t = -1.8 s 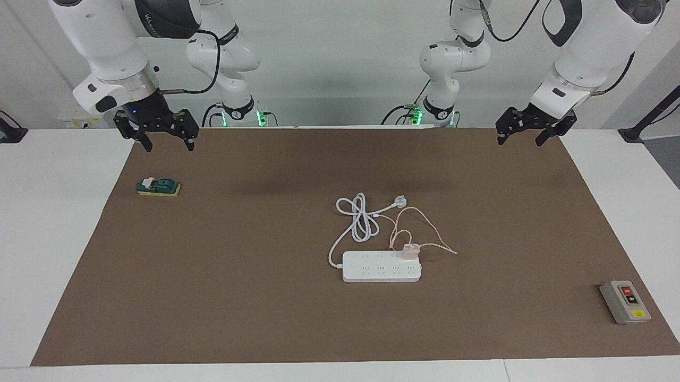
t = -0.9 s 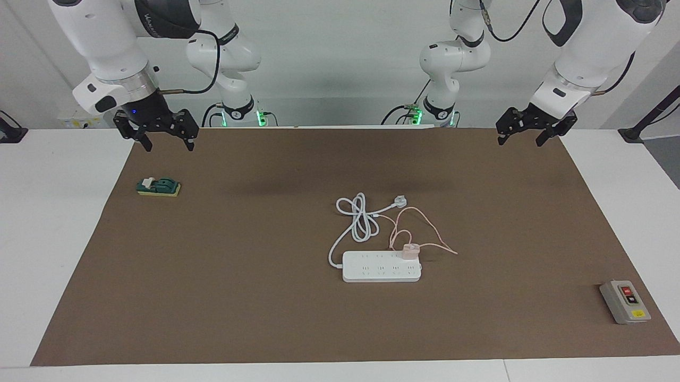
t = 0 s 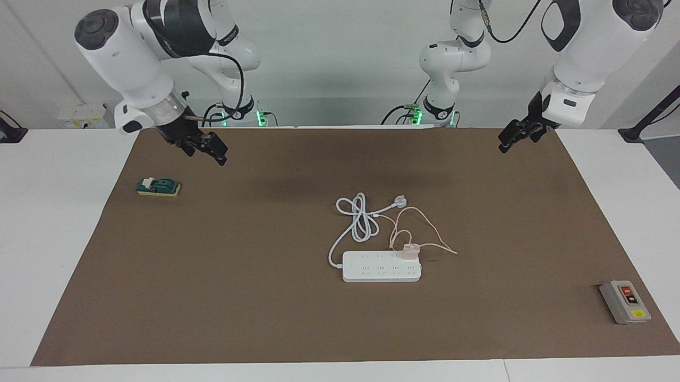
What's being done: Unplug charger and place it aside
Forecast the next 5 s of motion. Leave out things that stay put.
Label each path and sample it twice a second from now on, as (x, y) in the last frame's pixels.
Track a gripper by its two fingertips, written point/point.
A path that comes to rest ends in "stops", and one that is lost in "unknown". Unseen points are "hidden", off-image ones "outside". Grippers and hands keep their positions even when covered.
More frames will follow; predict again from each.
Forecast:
pink charger with cable: (411, 251) (411, 251) (411, 251) (411, 251) (411, 251) (411, 251) (411, 251) (411, 251) (411, 251) (413, 250) (428, 242)
robot's left gripper: (504, 150)/(533, 140) (477, 195)/(483, 169) (449, 236)/(441, 206) (433, 256)/(422, 228) (422, 264)/(411, 236) (419, 265)/(408, 238) (416, 261)/(409, 244) (415, 259)/(411, 249) (415, 259)/(411, 249) (417, 258)/(413, 248) (445, 247)/(440, 236)
robot's right gripper: (195, 154)/(223, 163) (277, 186)/(293, 206) (317, 212)/(324, 239) (346, 231)/(352, 259) (352, 240)/(360, 268) (353, 247)/(361, 274) (352, 251)/(360, 279) stops

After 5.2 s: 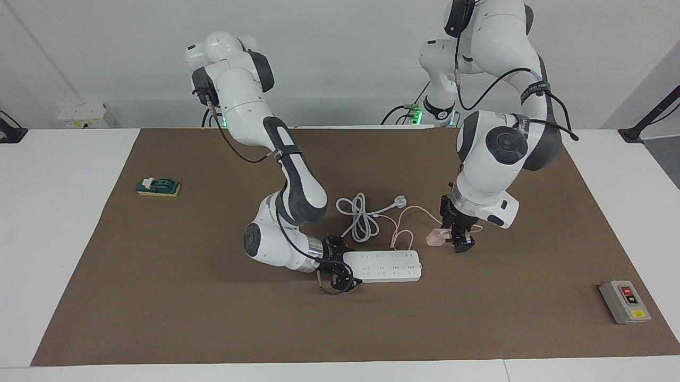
pink charger with cable: (437, 237) (483, 213) (524, 199) (548, 189) (540, 200) (518, 229) (511, 236) stops
robot's left gripper: (450, 242)/(445, 231) (494, 221)/(492, 210) (535, 208)/(535, 197) (558, 199)/(560, 190) (538, 203)/(544, 191) (531, 200)/(545, 180) (523, 174)/(547, 161) (506, 143)/(536, 136) (503, 142)/(537, 138) (499, 143)/(533, 141) (495, 143)/(530, 141)
robot's right gripper: (353, 254)/(360, 281) (354, 253)/(361, 281) (335, 238)/(343, 266) (274, 204)/(288, 229) (204, 186)/(231, 198) (151, 173)/(188, 172) (139, 139)/(178, 138) (139, 146)/(179, 143) (139, 151)/(178, 148) (141, 146)/(180, 143) (143, 146)/(182, 143)

